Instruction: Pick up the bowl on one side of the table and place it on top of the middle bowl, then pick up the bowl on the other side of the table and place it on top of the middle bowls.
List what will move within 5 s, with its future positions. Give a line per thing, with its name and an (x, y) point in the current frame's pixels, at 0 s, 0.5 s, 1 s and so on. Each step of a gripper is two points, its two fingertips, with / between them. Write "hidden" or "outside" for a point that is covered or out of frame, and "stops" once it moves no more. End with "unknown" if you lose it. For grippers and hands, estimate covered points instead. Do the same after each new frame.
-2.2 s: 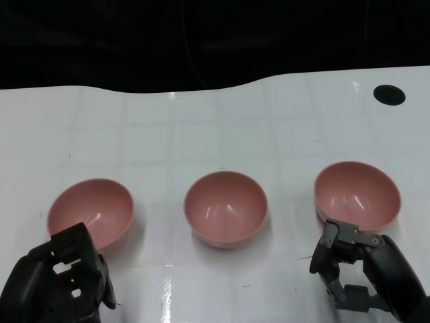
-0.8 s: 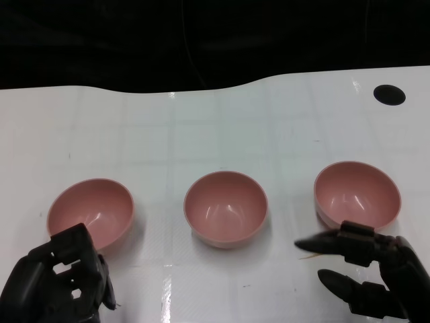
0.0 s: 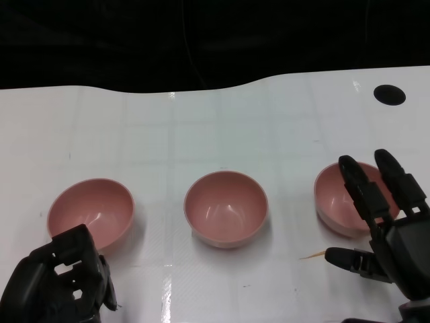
pink bowl: (357, 199) (357, 199) (357, 199) (357, 199) (361, 191) (352, 190) (345, 185) (337, 180) (330, 175) (302, 142) (251, 143)
left gripper: (103, 260)/(114, 310) (105, 258)/(117, 308) (109, 254)/(121, 305) (109, 254)/(122, 305) (106, 254)/(120, 306) (105, 254)/(118, 306) (106, 254)/(119, 306) (107, 253)/(120, 305) (107, 253)/(121, 305) (110, 253)/(124, 304) (113, 252)/(128, 303)
right gripper: (325, 254)/(343, 157) (332, 262)/(336, 169) (337, 265)/(327, 186) (336, 248)/(324, 178) (335, 251)/(324, 194) (329, 248)/(317, 198) (325, 238)/(317, 196) (321, 227)/(317, 193) (318, 217)/(317, 191) (296, 190)/(295, 163) (255, 196)/(249, 174)

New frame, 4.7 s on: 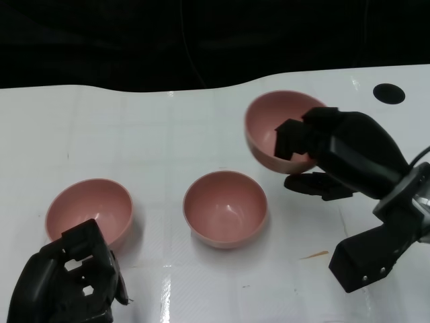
pink bowl: (288, 132) (232, 149) (215, 171) (219, 179) (227, 185) (235, 191) (235, 195) (231, 197) (227, 198) (225, 202) (225, 203)
right gripper: (284, 182)/(282, 159) (240, 203)/(232, 181) (228, 224)/(217, 207) (232, 230)/(221, 214) (239, 235)/(228, 218) (245, 240)/(235, 223) (244, 244)/(234, 227) (240, 246)/(230, 229) (237, 246)/(226, 229) (236, 250)/(225, 234) (237, 252)/(226, 236)

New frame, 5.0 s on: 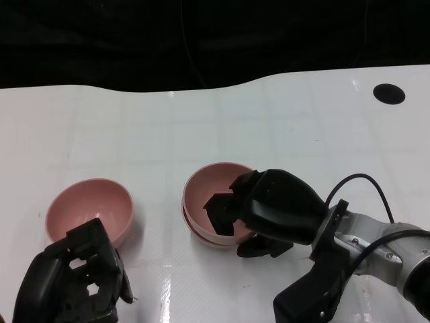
pink bowl: (225, 203) (226, 208) (223, 198) stops
left gripper: (116, 251)/(130, 302) (116, 251)/(131, 302) (117, 251)/(132, 302) (117, 250)/(132, 302) (115, 249)/(130, 300) (107, 245)/(122, 295) (84, 242)/(105, 256) (80, 254)/(92, 220) (91, 266)/(88, 192) (94, 260)/(100, 188) (105, 273)/(112, 209)
right gripper: (237, 252)/(226, 236) (241, 255)/(226, 237) (236, 254)/(204, 213) (248, 248)/(211, 195) (275, 242)/(242, 187) (336, 250)/(318, 206) (354, 239)/(338, 236) (363, 234)/(347, 253) (359, 234)/(343, 253) (352, 236)/(337, 254) (348, 237)/(333, 255)

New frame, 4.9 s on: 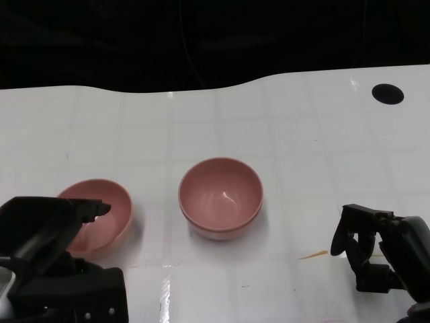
pink bowl: (91, 217) (89, 217) (86, 215) (82, 211) (84, 210) (84, 208) (81, 207) (82, 205) (98, 194) (111, 167) (137, 140)
left gripper: (104, 272)/(111, 207) (107, 278)/(115, 218) (107, 279)/(117, 224) (101, 264)/(114, 218) (101, 258)/(115, 219) (100, 251)/(114, 218) (100, 251)/(106, 224) (100, 250)/(102, 226) (105, 236)/(111, 210) (113, 211)/(122, 185) (135, 189)/(147, 164)
right gripper: (349, 237)/(333, 255) (345, 238)/(330, 257) (340, 241)/(326, 258) (337, 244)/(323, 261) stops

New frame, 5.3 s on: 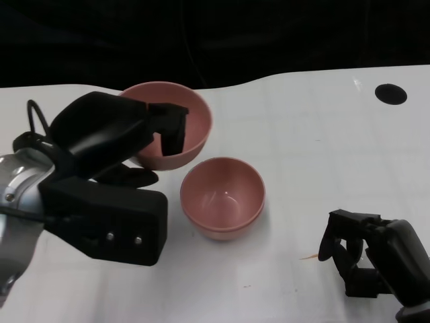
pink bowl: (163, 126) (216, 122) (236, 130) (243, 154) (237, 159) (230, 164) (226, 165) (225, 168) (222, 174) (220, 180) (221, 185)
left gripper: (159, 178)/(171, 154) (204, 176)/(220, 156) (221, 184)/(239, 166) (226, 207)/(245, 190) (222, 211)/(238, 194) (218, 216)/(232, 198) (216, 216)/(228, 199) (215, 218)/(226, 202) (213, 223)/(224, 207) (212, 229)/(223, 212) (213, 233)/(225, 217)
right gripper: (335, 242)/(320, 260) (333, 238)/(318, 254) (330, 237)/(316, 254) (328, 236)/(314, 252) (330, 236)/(315, 253) (331, 236)/(317, 253) (332, 236)/(317, 254) (332, 236)/(318, 254) (330, 237)/(316, 255) stops

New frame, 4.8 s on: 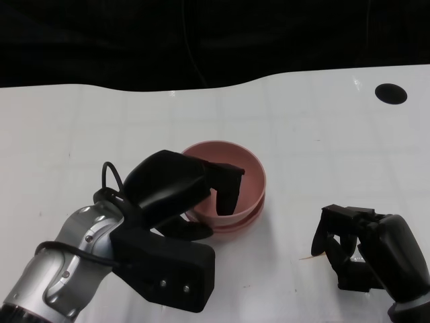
pink bowl: (222, 195) (222, 195) (222, 195) (221, 195) (217, 192) (217, 191) (217, 190) stops
pink bowl: (222, 203) (222, 203) (222, 203) (221, 203) (218, 200) (218, 199) (218, 198) stops
pink bowl: (221, 183) (221, 186) (220, 184) (215, 187) (213, 188) (216, 185) (216, 186) (215, 188) (215, 189) (214, 186) (213, 185)
left gripper: (213, 231)/(224, 215) (214, 234)/(226, 218) (215, 232)/(226, 217) (209, 234)/(221, 219) (207, 235)/(218, 220) (211, 232)/(221, 217) (218, 231)/(231, 204) (225, 232)/(242, 188) (229, 237)/(246, 177) (226, 247)/(242, 173) (229, 244)/(242, 163)

